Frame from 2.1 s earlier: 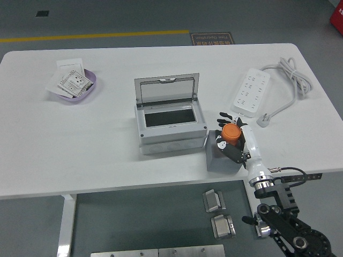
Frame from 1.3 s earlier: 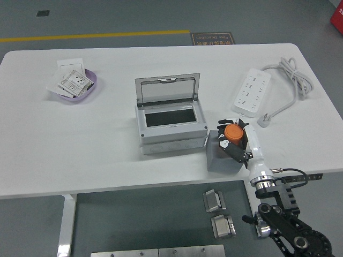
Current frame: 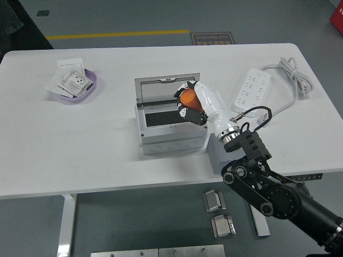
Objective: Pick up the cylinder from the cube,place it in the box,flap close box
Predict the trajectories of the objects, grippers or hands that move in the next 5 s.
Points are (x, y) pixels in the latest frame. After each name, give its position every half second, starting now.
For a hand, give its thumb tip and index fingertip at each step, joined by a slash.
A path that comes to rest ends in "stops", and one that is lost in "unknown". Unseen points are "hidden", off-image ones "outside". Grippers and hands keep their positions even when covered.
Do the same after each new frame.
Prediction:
orange cylinder: (193, 102) (180, 101) (176, 102) (174, 109) (175, 119) hidden hidden hidden hidden hidden hidden
grey box with transparent flap: (171, 116) (171, 116) (171, 116) (171, 116) (171, 116) (171, 116) (171, 116) (171, 116) (171, 118) (171, 123) (171, 124)
white and black robot hand: (178, 100)/(175, 96) (165, 103)/(160, 99) (162, 106)/(157, 100) (156, 109)/(152, 99) (152, 114)/(151, 94) (153, 111)/(157, 85) (155, 93)/(161, 67) (162, 80)/(169, 57) (165, 93)/(171, 70) (164, 107)/(169, 83) (165, 118)/(170, 94)
human hand on the left: outside (26, 35)/(24, 40) (70, 36)/(66, 40) (101, 17)/(102, 20) (108, 19)/(109, 23) (103, 26)/(105, 31) (102, 27)/(105, 32) (102, 27)/(105, 32) (102, 26)/(105, 31) (103, 24)/(105, 28) outside
human hand on the right: outside outside (129, 8)/(135, 13) (155, 58)/(156, 67) (159, 80)/(163, 92) (159, 80)/(163, 97) (159, 79)/(163, 97) stops

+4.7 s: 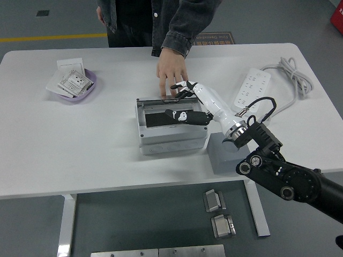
white and black robot hand: (166, 111)/(170, 87) (165, 123)/(169, 99) (198, 112)/(206, 91) (235, 102)/(246, 85) (281, 97)/(294, 84) (305, 99)/(317, 89) (314, 110)/(324, 103) (319, 108)/(328, 104) (308, 95)/(314, 91) (293, 96)/(293, 88) (275, 107)/(267, 97)

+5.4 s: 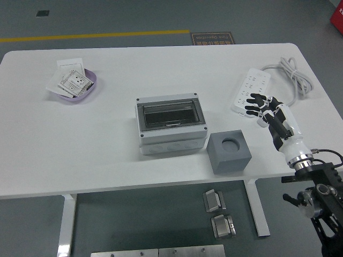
grey box with transparent flap: (171, 124) (171, 124) (171, 124) (171, 124) (171, 124) (171, 124) (171, 124) (171, 119) (171, 115) (171, 114) (170, 111)
white and black robot hand: (258, 98)/(251, 95) (269, 89)/(256, 88) (277, 86)/(264, 86) (287, 83)/(274, 82) (300, 78)/(289, 77) (298, 77)/(289, 76) (294, 77)/(285, 76) (296, 72)/(284, 69) (289, 74)/(277, 72) (283, 76)/(273, 75) (280, 80)/(270, 79)
human hand on the left: outside outside outside outside outside (141, 90)/(132, 113) (143, 104)/(140, 115) (139, 98)/(140, 102) (135, 85)/(131, 91) (131, 68)/(121, 76) (127, 52)/(118, 56)
human hand on the right: outside outside outside outside (79, 34)/(85, 39) (190, 101)/(206, 110) (195, 99)/(203, 106) (199, 89)/(200, 92) (190, 104)/(179, 109) (190, 118)/(185, 125) (211, 112)/(234, 115)

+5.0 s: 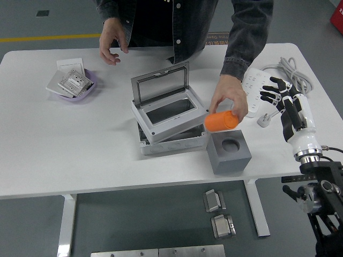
orange cylinder: (221, 122) (235, 138) (234, 138) (234, 138) (234, 138) (234, 138) (234, 138) (234, 138) (234, 138) (235, 138) (237, 134)
white and black robot hand: (280, 80)/(270, 79) (282, 82)/(272, 80) (281, 83)/(277, 79) (262, 93)/(273, 79) (238, 108)/(263, 82) (226, 119)/(248, 92) (218, 123)/(233, 101) (213, 129)/(227, 110) (214, 132)/(225, 115) (225, 128)/(223, 119) (228, 123)/(225, 118)
human hand on the left: (127, 52)/(118, 56) (129, 59)/(118, 69) (139, 84)/(128, 100) (100, 60)/(97, 72) (41, 12)/(47, 17) outside outside outside outside outside outside
human hand on the right: (211, 112)/(234, 115) (220, 107)/(234, 111) (197, 90)/(213, 104) (168, 74)/(183, 83) (147, 52)/(155, 51) outside outside outside outside outside outside

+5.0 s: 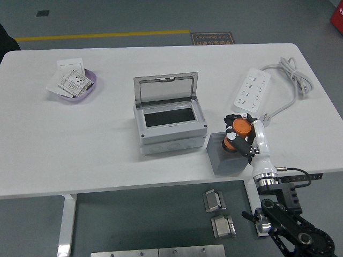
orange cylinder: (237, 134) (228, 121) (192, 105) (161, 102) (160, 103) (166, 104) (169, 105) (171, 115) (174, 119) stops
white and black robot hand: (228, 123)/(225, 118) (216, 109)/(212, 106) (176, 99)/(171, 97) (144, 102)/(139, 100) (145, 105)/(140, 101) (150, 106)/(146, 102) (154, 108)/(150, 103) (154, 116)/(148, 100) (152, 109)/(151, 85) (151, 89)/(154, 65) (155, 89)/(159, 67)
human hand on the left: outside outside (74, 26)/(73, 38) (126, 60)/(121, 78) (140, 89)/(131, 110) (142, 92)/(135, 112) (144, 94)/(135, 112) (146, 91)/(135, 112) (147, 88)/(134, 109) (142, 64)/(136, 76) (135, 52)/(132, 60)
human hand on the right: outside (41, 4)/(44, 8) outside (178, 49)/(190, 62) (187, 84)/(203, 101) (188, 90)/(203, 103) (189, 90)/(203, 103) (190, 91)/(203, 103) (189, 89)/(204, 103) (187, 94)/(203, 108) (187, 93)/(203, 110)

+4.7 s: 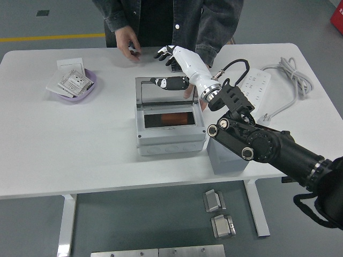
grey box with transparent flap: (170, 117) (170, 117) (170, 124) stops
white and black robot hand: (151, 80)/(154, 57) (158, 95)/(162, 74) (155, 111)/(158, 88) (159, 124)/(162, 100) (181, 116)/(188, 93) (219, 110)/(231, 92) (266, 102)/(279, 91) (285, 96)/(297, 87) (289, 90)/(298, 83) (298, 83)/(304, 77) (300, 81)/(306, 76)
human hand on the left: (140, 52)/(138, 60) (132, 52)/(129, 60) (132, 52)/(128, 60) (130, 46)/(127, 58) outside outside outside outside outside outside outside
human hand on the right: (186, 97)/(203, 110) (187, 91)/(203, 110) (189, 88)/(205, 101) (187, 92)/(207, 101) (129, 42)/(138, 42) outside outside outside outside outside outside

